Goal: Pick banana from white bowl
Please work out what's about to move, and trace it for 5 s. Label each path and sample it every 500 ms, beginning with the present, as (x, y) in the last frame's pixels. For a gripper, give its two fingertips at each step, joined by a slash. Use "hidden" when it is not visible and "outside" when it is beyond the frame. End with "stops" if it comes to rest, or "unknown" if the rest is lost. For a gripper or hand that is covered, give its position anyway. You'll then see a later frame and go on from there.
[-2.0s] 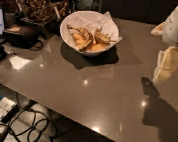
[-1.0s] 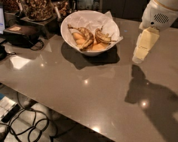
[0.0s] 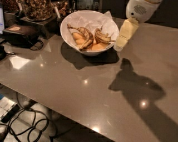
robot gripper with cream fingers: (117, 50)/(128, 20) (109, 45)/(124, 19) (102, 41)/(120, 18) (95, 37)/(117, 17) (93, 35)/(117, 17) (91, 35)/(116, 18) (92, 35)/(117, 19) (94, 35)/(118, 21) (96, 36)/(115, 25) (97, 38)/(110, 29) (96, 40)/(108, 31)

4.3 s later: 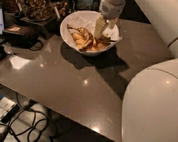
brown-spotted ripe banana: (102, 37) (102, 37) (102, 37) (102, 37) (102, 37) (102, 37) (102, 35) (102, 32) (101, 30) (100, 28) (98, 25)
robot gripper with cream fingers: (97, 38)/(111, 28) (96, 39)/(108, 30) (95, 40)/(106, 32) (95, 41)/(104, 33) (95, 40)/(103, 34) (96, 40)/(102, 34) (96, 39)/(102, 33) (95, 36)/(101, 31) (95, 34)/(101, 29) (94, 31)/(99, 27) (92, 27)/(97, 23)

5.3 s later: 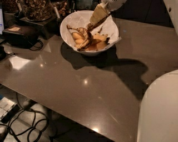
brown-spotted ripe banana: (97, 23) (96, 22) (94, 20) (93, 20) (92, 20) (90, 20) (90, 19) (91, 22) (91, 25) (87, 32) (84, 34)
robot gripper with cream fingers: (92, 24)/(97, 21) (91, 23)/(96, 20) (89, 21)/(93, 17) (89, 20)/(93, 17) (88, 20)/(92, 17) (87, 20)/(91, 16) (88, 19)/(91, 16) (89, 23)/(90, 18) (88, 26)/(90, 20) (84, 32)/(85, 26) (83, 34)/(84, 27)

